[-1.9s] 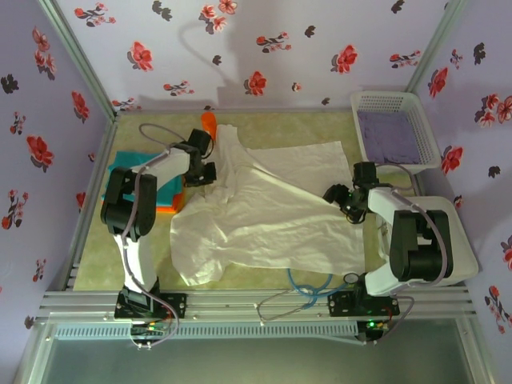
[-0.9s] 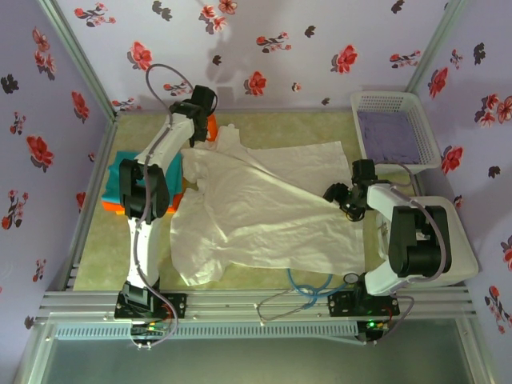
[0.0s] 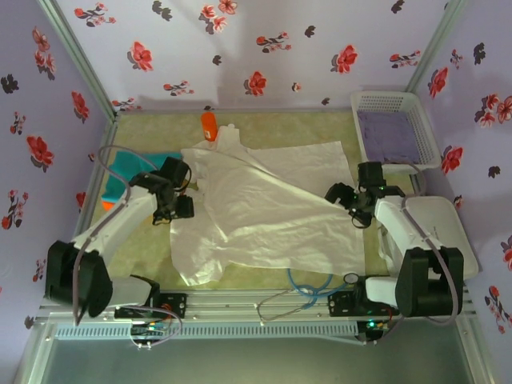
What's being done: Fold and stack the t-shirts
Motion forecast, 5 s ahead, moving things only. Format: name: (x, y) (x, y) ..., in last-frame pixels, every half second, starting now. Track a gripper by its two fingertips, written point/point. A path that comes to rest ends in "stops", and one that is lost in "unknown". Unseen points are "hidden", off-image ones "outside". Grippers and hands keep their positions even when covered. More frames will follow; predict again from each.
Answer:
robot's left gripper: (167, 215)/(186, 212) (171, 257)/(190, 250) (175, 274)/(190, 265) (180, 270)/(193, 262) stops
robot's right gripper: (331, 199)/(353, 214) (339, 215)/(359, 231) (342, 232)/(362, 249) (342, 244)/(358, 259) (341, 252)/(354, 264) (338, 249)/(349, 265) (340, 248)/(346, 257) (328, 220)/(339, 229) (332, 216)/(348, 226) (341, 247)/(354, 258) (340, 249)/(352, 262)

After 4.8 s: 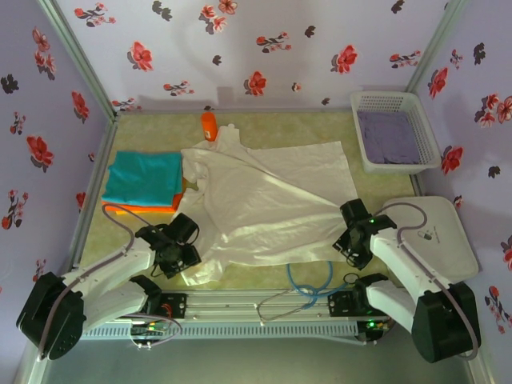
white t-shirt with robot arm print: (263, 205) (264, 206) (264, 206) (265, 206) (266, 194) (264, 172) (260, 162) (261, 183) (260, 209) (266, 212) (269, 208)
robot's left gripper: (179, 269)/(194, 262) (180, 266)/(195, 259) (179, 268)/(194, 260) (178, 270)/(189, 264) (189, 240)/(189, 240) (178, 161)/(178, 161) (152, 128)/(152, 128) (114, 132)/(114, 132) (129, 118)/(129, 118) (171, 122)/(171, 122) (187, 124)/(187, 124)
robot's right gripper: (342, 250)/(354, 261) (343, 250)/(353, 265) (343, 254)/(349, 264) (348, 260)/(348, 260) (342, 228)/(342, 228) (355, 162)/(355, 162) (380, 132)/(380, 132) (410, 135)/(410, 135) (423, 130)/(423, 130) (374, 145)/(374, 145) (353, 149)/(353, 149)

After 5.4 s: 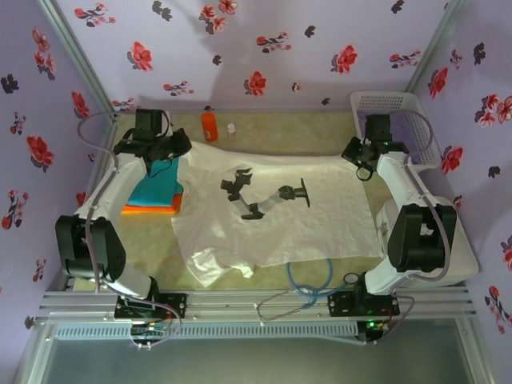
robot's left gripper: (187, 144)/(187, 144) (189, 173)/(189, 173) (189, 183)/(189, 183) (180, 188)/(190, 181) (183, 189)/(195, 182) (184, 193)/(195, 187) (192, 175)/(204, 170) (209, 175)/(219, 171) (208, 167)/(218, 163) (206, 174)/(215, 171) (194, 180)/(202, 177)
robot's right gripper: (352, 156)/(352, 156) (350, 170)/(350, 170) (348, 180)/(348, 180) (344, 171)/(356, 178) (336, 176)/(347, 183) (341, 168)/(351, 175) (323, 164)/(338, 171) (316, 166)/(329, 172) (329, 168)/(343, 174) (316, 168)/(331, 174) (317, 169)/(332, 175)

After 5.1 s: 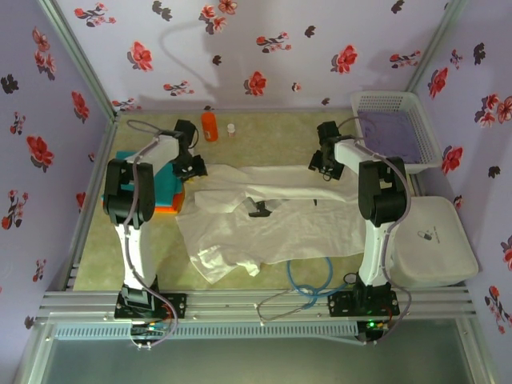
white t-shirt with robot arm print: (274, 215) (274, 215) (274, 215) (274, 215) (274, 215) (274, 215) (275, 215) (278, 211) (280, 206) stops
robot's left gripper: (193, 180)/(201, 177) (187, 172)/(201, 168) (184, 220)/(200, 216) (193, 264)/(209, 260) (203, 274)/(218, 269) (214, 274)/(219, 272) (215, 267)/(215, 267) (206, 248)/(206, 248) (199, 214)/(199, 214) (196, 203)/(198, 203) (194, 204)/(202, 201)
robot's right gripper: (317, 169)/(332, 175) (317, 162)/(343, 172) (327, 196)/(351, 206) (335, 208)/(359, 220) (340, 213)/(365, 225) (342, 219)/(366, 231) (341, 219)/(365, 231) (338, 220)/(361, 232) (337, 220)/(359, 231) (337, 234)/(358, 246) (338, 241)/(357, 253)

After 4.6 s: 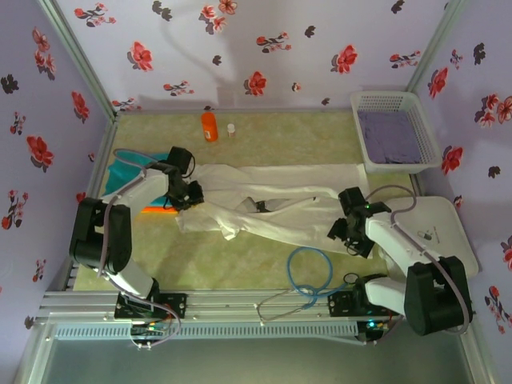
robot's left gripper: (196, 204)/(199, 203) (193, 204)/(202, 200) (188, 208)/(198, 203) (207, 231)/(217, 227) (229, 234)/(235, 232) (227, 239)/(233, 236) (229, 237)/(229, 237) (234, 216)/(234, 216) (236, 193)/(236, 193) (216, 195)/(233, 201) (194, 219)/(207, 215)
robot's right gripper: (337, 238)/(357, 250) (337, 243)/(355, 254) (342, 238)/(342, 238) (339, 227)/(339, 227) stops

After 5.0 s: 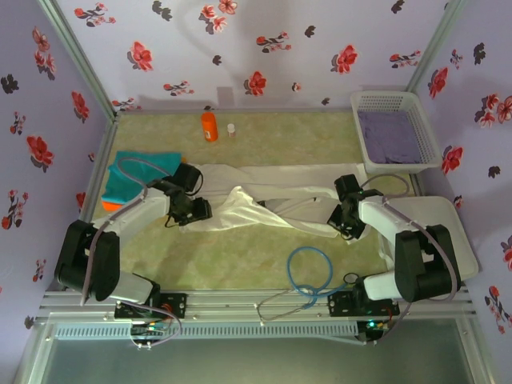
robot's left gripper: (194, 219)/(207, 216) (197, 210)/(206, 205) (203, 211)/(207, 208) (204, 207)/(204, 207) (204, 205)/(204, 205) (201, 204)/(201, 204) (200, 202)/(200, 202) (200, 202)/(200, 202) (195, 202)/(195, 202) (186, 221)/(186, 221) (185, 222)/(185, 222)
robot's right gripper: (342, 230)/(342, 230) (342, 230)/(342, 230) (342, 230)/(342, 230) (341, 226)/(345, 229) (346, 224)/(354, 230) (347, 249)/(356, 256) (347, 245)/(354, 251) (348, 245)/(356, 251) (351, 246)/(351, 246) (353, 240)/(353, 240) (360, 232)/(360, 232)

